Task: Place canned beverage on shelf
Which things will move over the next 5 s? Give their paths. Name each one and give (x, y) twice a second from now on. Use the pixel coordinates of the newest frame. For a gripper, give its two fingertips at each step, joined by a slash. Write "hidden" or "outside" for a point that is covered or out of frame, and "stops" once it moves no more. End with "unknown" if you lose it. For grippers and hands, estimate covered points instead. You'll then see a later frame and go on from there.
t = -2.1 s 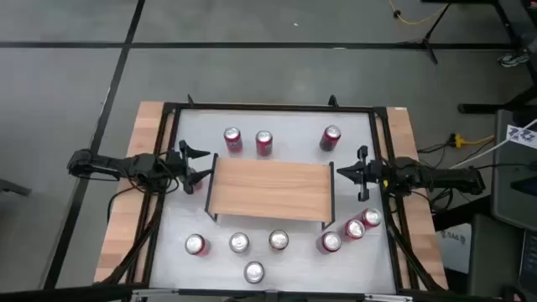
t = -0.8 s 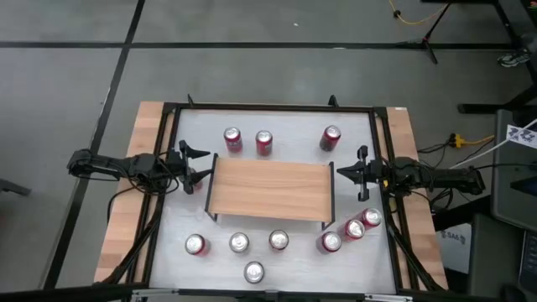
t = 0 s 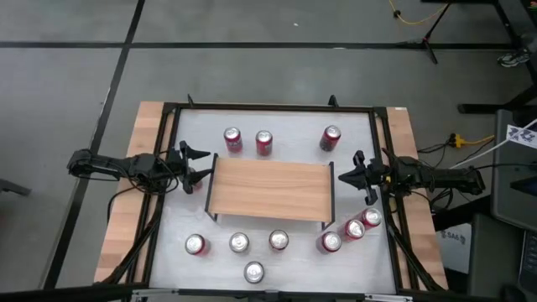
robot's right gripper: (339, 178)/(338, 177) (340, 179)/(337, 165) (348, 162)/(347, 146) (353, 142)/(361, 126) (339, 130)/(350, 111) (332, 123)/(335, 103) (336, 136)/(334, 118) (335, 138)/(333, 121) stops

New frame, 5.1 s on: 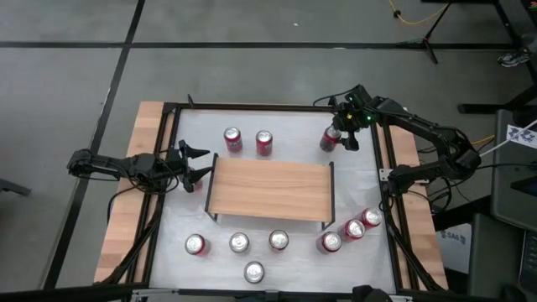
red soda can: (330, 138) (327, 140) (331, 133) (335, 128) stops
robot's right gripper: (334, 142)/(332, 125) (328, 146)/(325, 132) (330, 134)/(336, 122) (332, 128)/(344, 121) (332, 128)/(344, 121) (331, 130)/(345, 122) (331, 131)/(345, 121) (333, 133)/(343, 118) (337, 135)/(339, 116) stops

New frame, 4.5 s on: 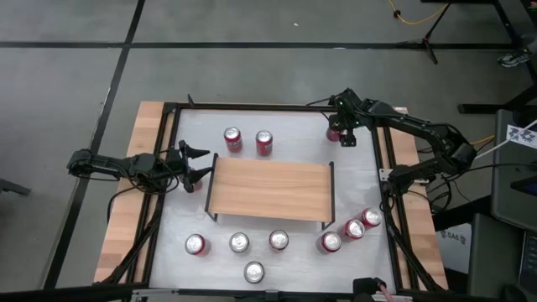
red soda can: (336, 129) (336, 129) (336, 130) (337, 128) (338, 119) (337, 114) (324, 129) (319, 156) (316, 164) (317, 166) (320, 166)
robot's right gripper: (338, 135)/(338, 116) (338, 135)/(337, 116) (336, 136)/(336, 118) (335, 134)/(338, 119) (338, 126)/(342, 112) (339, 111)/(345, 96) (325, 134)/(328, 116) (322, 161)/(324, 142) (315, 169)/(318, 151) stops

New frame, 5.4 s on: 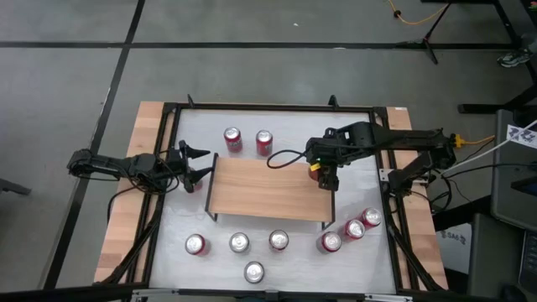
robot's left gripper: (211, 153)/(214, 168) (211, 153)/(214, 168) (210, 152)/(213, 167) (203, 139)/(206, 153) (197, 122)/(203, 134) (214, 107)/(225, 116) (230, 112)/(242, 117) (227, 122)/(239, 127) (228, 126)/(241, 132) (230, 132)/(243, 139) (231, 133)/(243, 139)
robot's right gripper: (319, 176)/(322, 153) (316, 175)/(320, 151) (314, 168)/(319, 143) (329, 153)/(335, 127) (338, 150)/(345, 125) (334, 156)/(341, 132) stops

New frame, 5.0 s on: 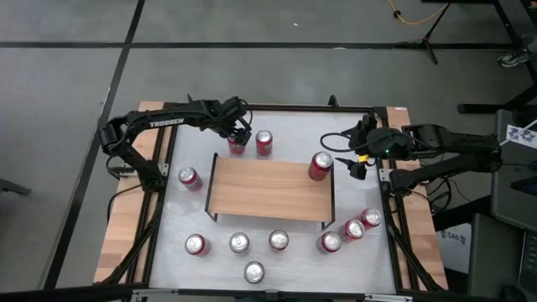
red soda can: (236, 142) (236, 142) (235, 142) (234, 142) (232, 141) (227, 135) (224, 130) stops
robot's left gripper: (231, 133)/(243, 139) (232, 133)/(243, 141) (230, 132)/(242, 141) (228, 133)/(239, 142) (227, 131)/(237, 139) (222, 124)/(232, 132) (220, 118)/(226, 129) (221, 117)/(223, 129) stops

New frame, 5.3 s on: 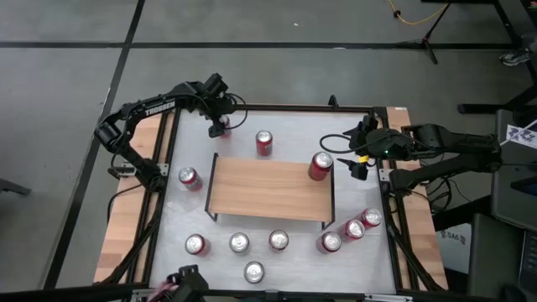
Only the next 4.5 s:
red soda can: (222, 127) (222, 126) (222, 126) (221, 124) (221, 125) (222, 125) (224, 126) (230, 115) (232, 133) (229, 159)
robot's left gripper: (223, 114)/(225, 128) (223, 113)/(224, 127) (222, 112)/(225, 129) (216, 109)/(224, 125) (216, 111)/(223, 127) (217, 114)/(223, 128) (221, 116)/(226, 129) (226, 101)/(232, 114) (227, 121)/(234, 134) (225, 144)/(231, 160)

